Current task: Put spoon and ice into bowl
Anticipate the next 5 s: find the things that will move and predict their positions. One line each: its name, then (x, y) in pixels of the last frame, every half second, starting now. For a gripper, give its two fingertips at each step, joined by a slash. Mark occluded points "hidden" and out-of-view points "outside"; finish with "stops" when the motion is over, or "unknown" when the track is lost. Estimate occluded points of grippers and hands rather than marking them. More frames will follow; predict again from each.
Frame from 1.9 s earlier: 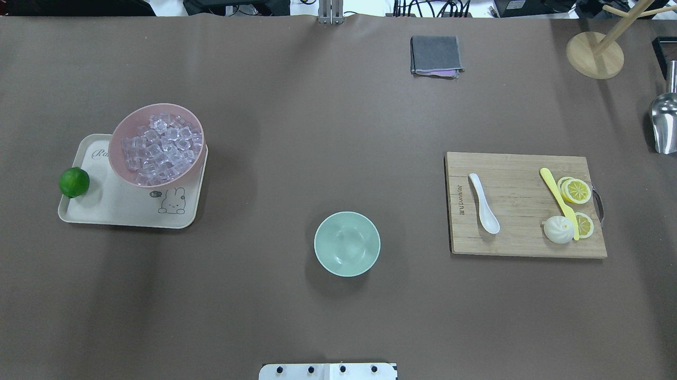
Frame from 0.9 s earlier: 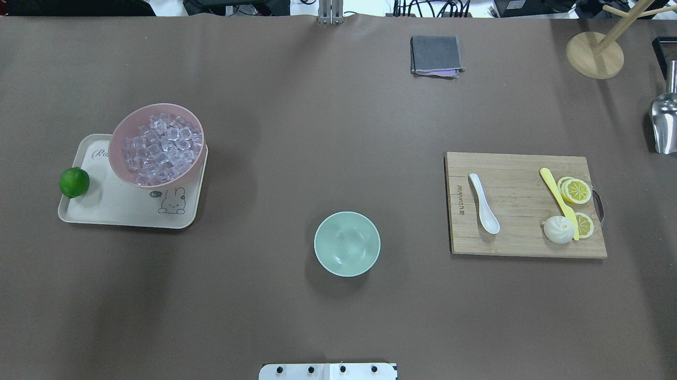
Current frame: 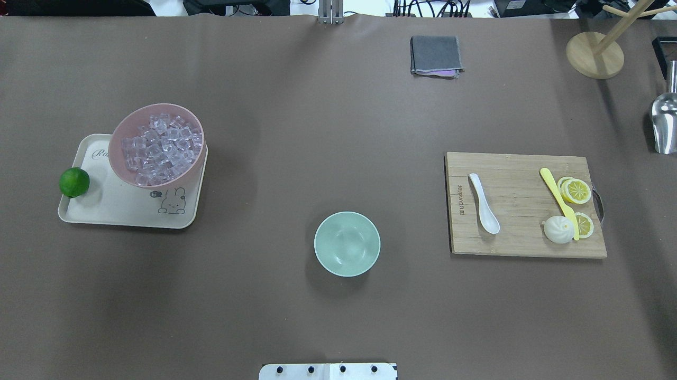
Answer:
robot's left gripper: outside outside outside (67, 108)/(100, 125) (121, 123)/(155, 138) (142, 146)/(170, 163) (138, 157)/(161, 171) (131, 162)/(154, 176) (132, 163)/(155, 177) (134, 166)/(155, 179) (141, 171)/(154, 179)
robot's right gripper: outside outside (661, 137)/outside (576, 152)/(618, 150) (534, 165)/(576, 164) (525, 167)/(568, 165) stops

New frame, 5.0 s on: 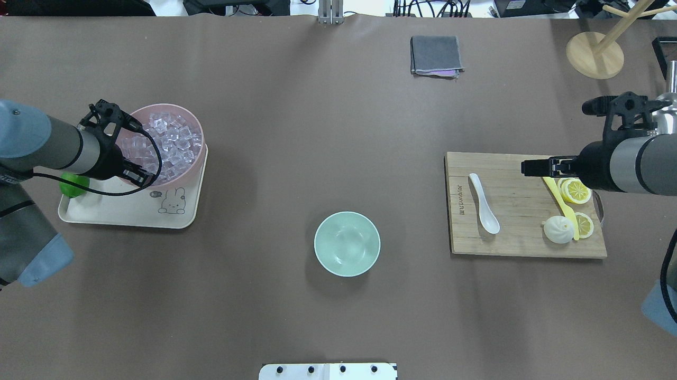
clear ice cube: (148, 177) (147, 177) (155, 164) (190, 150) (264, 175) (322, 232) (339, 253) (349, 251) (354, 247) stops
robot's left gripper: (141, 171)/(154, 179) (143, 172)/(153, 178) (144, 157)/(154, 163) (182, 134)/(194, 137) (262, 167)/(274, 167) (317, 222)/(330, 222) (330, 243)/(343, 243) (319, 247)/(349, 248) (284, 216)/(325, 220) (119, 139)/(162, 154) outside
robot's right gripper: (524, 168)/(566, 165) (524, 168)/(566, 165) (523, 168)/(566, 165) (522, 169)/(564, 166) (519, 167)/(561, 165) (509, 162)/(550, 160) (509, 159)/(550, 157) (508, 159)/(550, 157) (509, 161)/(550, 159) (499, 169)/(539, 165) (481, 184)/(520, 178)

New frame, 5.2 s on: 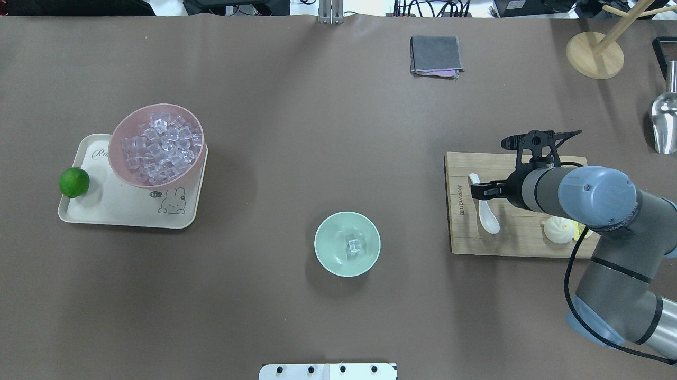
white ceramic spoon: (486, 206) (486, 206) (486, 206) (482, 205) (473, 202) (443, 199) hidden hidden hidden (360, 243) (360, 243)
robot's right gripper: (477, 188)/(513, 182) (473, 195)/(498, 191) (469, 200)/(493, 196) (471, 201)/(491, 197) (472, 197)/(479, 196) (441, 190)/(449, 191) (395, 205)/(403, 207) (369, 228)/(377, 231) (364, 235)/(372, 238) (353, 220)/(390, 230) (379, 168)/(426, 174)

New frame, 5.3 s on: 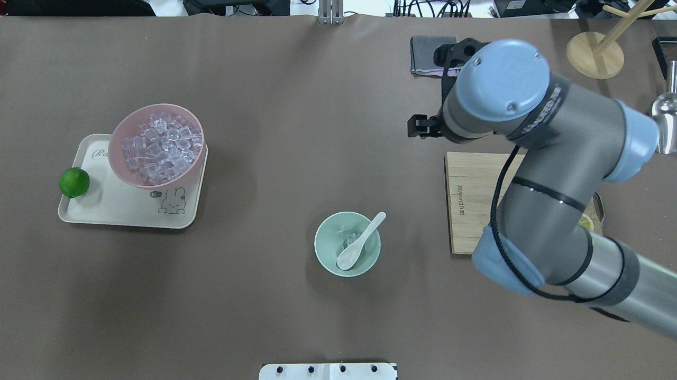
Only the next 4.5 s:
robot's right gripper: (427, 134)/(475, 132) (544, 105)/(590, 90) (659, 107)/outside outside outside outside outside outside stops

